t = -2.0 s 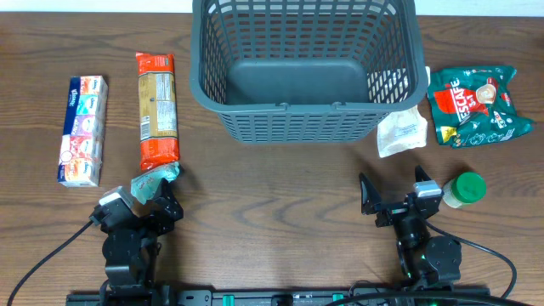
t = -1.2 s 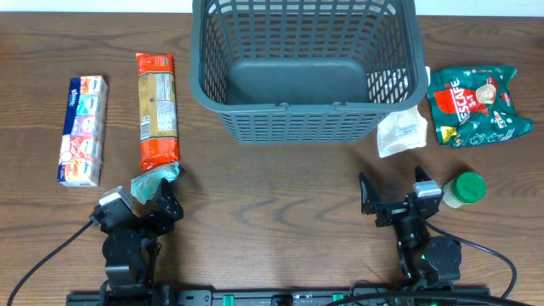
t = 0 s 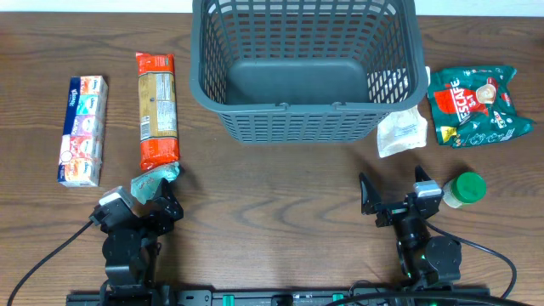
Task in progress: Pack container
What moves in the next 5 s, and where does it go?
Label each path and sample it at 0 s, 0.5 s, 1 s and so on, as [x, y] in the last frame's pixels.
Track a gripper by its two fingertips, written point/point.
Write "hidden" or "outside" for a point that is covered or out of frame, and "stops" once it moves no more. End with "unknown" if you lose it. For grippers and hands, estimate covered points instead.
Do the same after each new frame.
robot's left gripper: [129, 200]/[164, 182] [129, 199]/[164, 181] [128, 199]/[165, 182] [119, 169]/[160, 148] [117, 157]/[159, 136] [118, 163]/[161, 143] stops
robot's right gripper: [367, 175]/[410, 168] [367, 175]/[410, 168] [364, 178]/[401, 177] [391, 167]/[436, 174] [429, 143]/[478, 159] [486, 82]/[537, 96] [491, 88]/[541, 88] [498, 91]/outside [474, 101]/[513, 96] [464, 100]/[502, 101] [463, 98]/[498, 103]

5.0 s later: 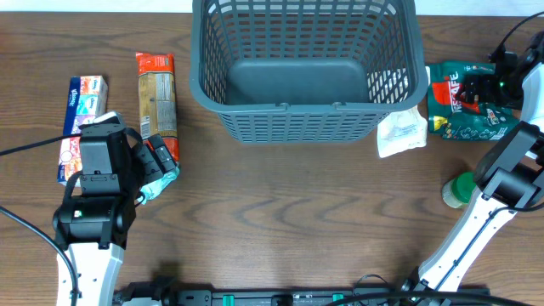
green Nescafe bag: [471, 100] [473, 99] [474, 98] [474, 98] [475, 99] [485, 85] [508, 51] [457, 38] [357, 41] [318, 57] [321, 82]
robot's right gripper: [463, 98]/[498, 103] [477, 99]/[482, 100] [479, 99]/[481, 99] [481, 98]/[482, 98] [481, 98]/[483, 98] [494, 87]/[496, 87] [534, 51]/[536, 51] outside outside [320, 47]/[321, 46] [323, 88]/[326, 83]

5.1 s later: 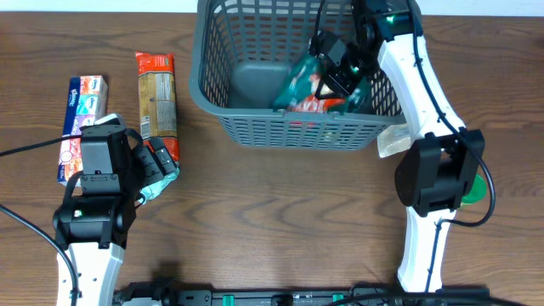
robot's right gripper: [320, 92]/[329, 80] [317, 54]/[340, 31] outside [474, 64]/[521, 66] [437, 94]/[475, 90] [407, 94]/[442, 85] [390, 111]/[423, 101] [386, 118]/[418, 108] [391, 123]/[425, 113] [395, 122]/[415, 117] [408, 115]/[408, 115]

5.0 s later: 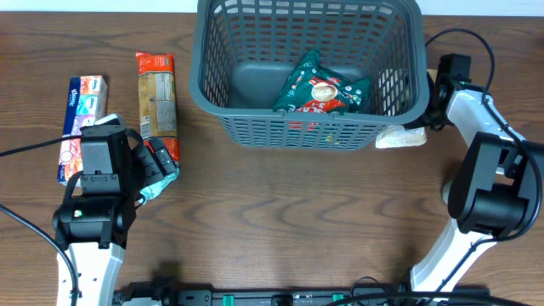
white pouch: [404, 108] [461, 62] [435, 30] [359, 33] [316, 56] [272, 78] stops
robot's right gripper: [407, 117]/[407, 117] [482, 68]/[482, 68] outside [331, 36]/[331, 36] [302, 87]/[313, 63] [317, 32]/outside [489, 63]/[540, 90] [499, 136]/[542, 174] [467, 155]/[502, 186] [452, 168]/[484, 198] [448, 171]/[478, 200]

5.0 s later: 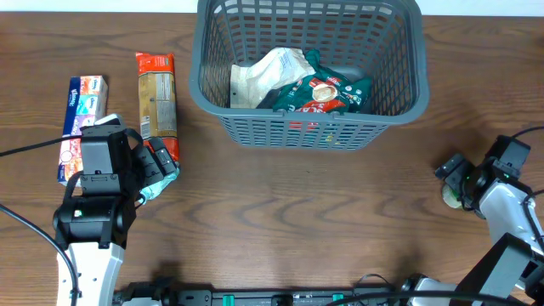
green-lidded jar: [464, 190] [461, 188] [459, 188] [464, 179] [492, 117] [410, 44] [300, 52] [251, 87] [243, 94] stops
robot's left gripper: [119, 167]/[161, 147] [119, 167]/[161, 147] [119, 167]/[161, 147] [119, 168]/[161, 147] [119, 168]/[161, 147] [119, 167]/[161, 147] [119, 167]/[161, 147] [119, 168]/[161, 147] [115, 172]/[160, 153] [83, 106]/[133, 83] [120, 93]/[164, 86]
robot's right gripper: [447, 171]/[478, 200] [453, 176]/[474, 195] [459, 178]/[472, 191] [465, 174]/[478, 186] [495, 100]/[517, 110] [401, 29]/[425, 23] [276, 41]/[292, 29] [252, 97]/[270, 83] [275, 49]/[311, 26] [490, 15]/outside [491, 39]/[539, 61]

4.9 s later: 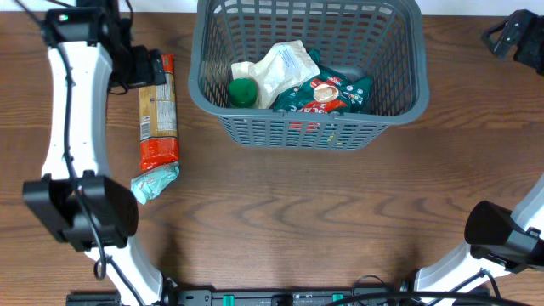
orange spaghetti packet: [158, 111] [158, 111] [158, 111] [158, 111] [156, 110] [131, 68] [168, 32] [219, 38] [280, 73] [303, 110] [303, 111]
robot's left gripper: [114, 90]/[160, 81] [135, 103]/[175, 100] [143, 109]/[180, 106] [147, 111]/[173, 109] [157, 111]/[161, 111] [127, 64]/[133, 63] [168, 4]/[174, 8] [308, 37]/[309, 43] [300, 95]/[301, 100] [292, 75]/[303, 114] [153, 1]/[207, 37]
robot's right gripper: [493, 37]/[542, 59] [491, 38]/[540, 58] [491, 38]/[541, 56] [490, 38]/[540, 56] [489, 42]/[538, 60] [486, 47]/[536, 65] [486, 47]/[536, 65] [486, 48]/[535, 66] stops

